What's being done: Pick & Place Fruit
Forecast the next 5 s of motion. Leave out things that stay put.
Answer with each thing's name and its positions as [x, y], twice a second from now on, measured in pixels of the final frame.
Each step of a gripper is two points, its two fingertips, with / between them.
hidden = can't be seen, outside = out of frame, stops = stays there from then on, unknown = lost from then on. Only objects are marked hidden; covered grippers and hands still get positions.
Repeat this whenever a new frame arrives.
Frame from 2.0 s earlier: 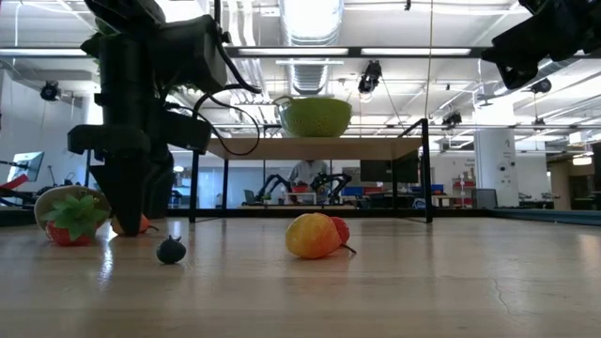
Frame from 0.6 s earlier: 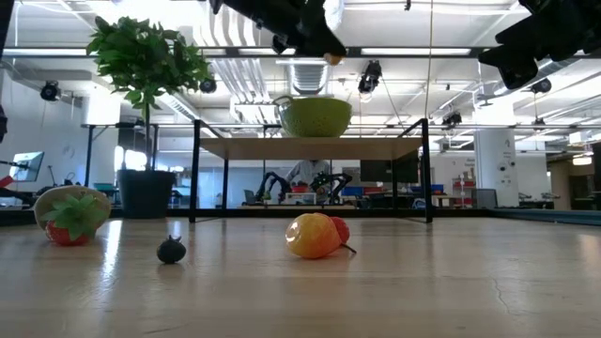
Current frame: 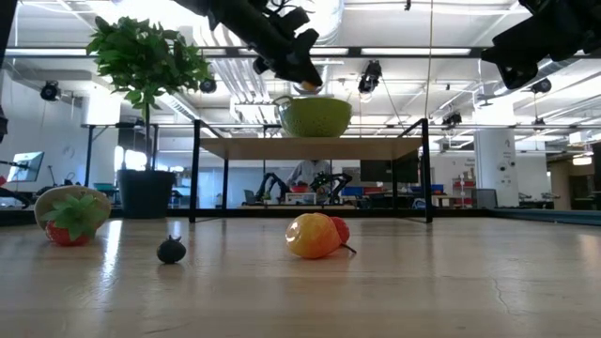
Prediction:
small orange fruit: [308, 84] [305, 96] hidden hidden hidden hidden hidden hidden hidden hidden hidden
robot's left gripper: [315, 84]/[321, 83] [311, 96]/[317, 95] [310, 98]/[318, 97] [311, 78]/[320, 76] [291, 52]/[296, 46] [262, 33]/[258, 20] [248, 28]/[224, 6] [215, 114]/[171, 86] [197, 187]/[151, 175] [192, 243]/[145, 243] [190, 264]/[149, 267]
robot's right gripper: [493, 44]/[481, 57] [490, 47]/[483, 54] [488, 49]/[485, 53] [490, 47]/[484, 54] [492, 45]/[482, 56] [494, 43]/[480, 58] [496, 41]/[479, 60] [497, 40]/[478, 60] [497, 39]/[477, 61] [500, 37]/[476, 63] [502, 35]/[474, 65]

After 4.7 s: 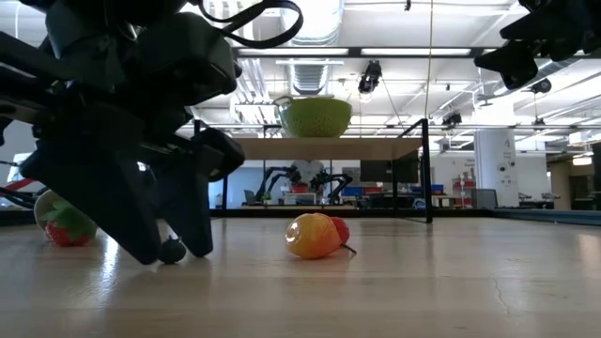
dark blueberry: [171, 251] [179, 250] [186, 250] [186, 249] hidden hidden hidden hidden hidden hidden hidden
robot's left gripper: [194, 260]/[145, 262] [184, 266]/[154, 269] [175, 270]/[158, 272] [223, 228]/[209, 231] [325, 112]/[325, 118] [352, 40]/[355, 44] [335, 49]/[339, 51] [323, 93]/[327, 92] [322, 99]/[325, 99] [320, 99]/[327, 98] [325, 74]/[332, 71]
robot's right gripper: [500, 36]/[475, 63] [503, 34]/[473, 65] [504, 32]/[472, 67] [503, 34]/[474, 65] [500, 36]/[475, 64] [498, 39]/[477, 62] [497, 40]/[478, 61] [496, 41]/[479, 60] [494, 43]/[480, 58] [492, 45]/[482, 56] [490, 48]/[484, 54]

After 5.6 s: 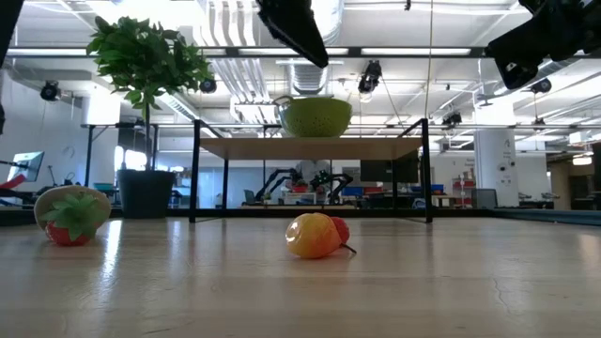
brown kiwi: [72, 210] [72, 210] [72, 210] [72, 210] [72, 210] [72, 210] [72, 210] [72, 210] [73, 209] [63, 208] [49, 209]
robot's left gripper: [323, 66]/[325, 60] [216, 112]/[201, 109] [147, 130]/[126, 126] [96, 185]/[60, 184] [90, 212]/[48, 214] [91, 232]/[48, 237] [89, 233]/[47, 238] [89, 239]/[41, 244] [91, 236]/[60, 239] [131, 208]/[115, 208] [155, 200]/[99, 204]
robot's right gripper: [488, 49]/[485, 52] [490, 47]/[484, 54] [492, 45]/[481, 56] [494, 43]/[480, 58] [496, 41]/[478, 60] [497, 40]/[478, 61] [498, 38]/[476, 62] stops

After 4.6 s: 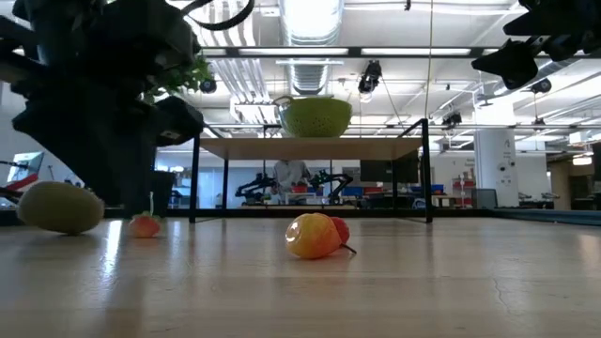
brown kiwi: [60, 207] [47, 209] [57, 209] stops
small strawberry with stem: [145, 224] [145, 224] [145, 224] [145, 224] [144, 225] [144, 225] [162, 225] [176, 224] [178, 223] [262, 171] [318, 81]
robot's left gripper: [140, 200]/[121, 198] [160, 202]/[110, 210] [170, 203]/[130, 215] [163, 213]/[128, 221] [158, 224]/[125, 232] [153, 233]/[132, 238] [162, 231]/[146, 236] [173, 227]/[162, 230] [167, 229]/[166, 229] [250, 180]/[250, 180] [328, 84]/[328, 84]
robot's right gripper: [504, 33]/[473, 66] [501, 35]/[474, 64] [499, 37]/[476, 63] [497, 39]/[477, 61] [496, 41]/[478, 60] [495, 42]/[479, 59] [494, 44]/[480, 58] stops

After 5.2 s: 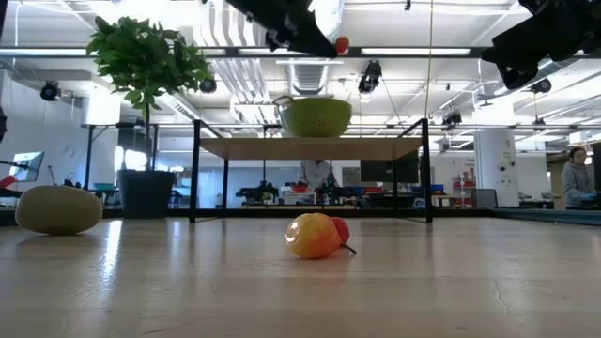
small strawberry with stem: [340, 45] [322, 64] [314, 84] hidden hidden hidden hidden hidden hidden hidden hidden
robot's left gripper: [334, 56]/[334, 56] [316, 72]/[316, 71] [309, 93]/[309, 93] [308, 94]/[311, 94] [305, 83]/[310, 82] [249, 68]/[246, 64] [132, 67]/[113, 57] outside outside outside outside

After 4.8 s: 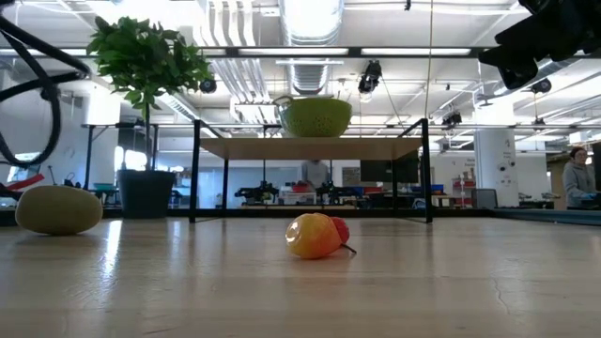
large leafy strawberry: hidden hidden hidden hidden hidden hidden hidden hidden [191, 139] [321, 47] [330, 32]
robot's left gripper: outside outside outside outside outside outside outside outside [138, 193]/[113, 174] [345, 48]/[342, 36] [326, 51]/[335, 47]

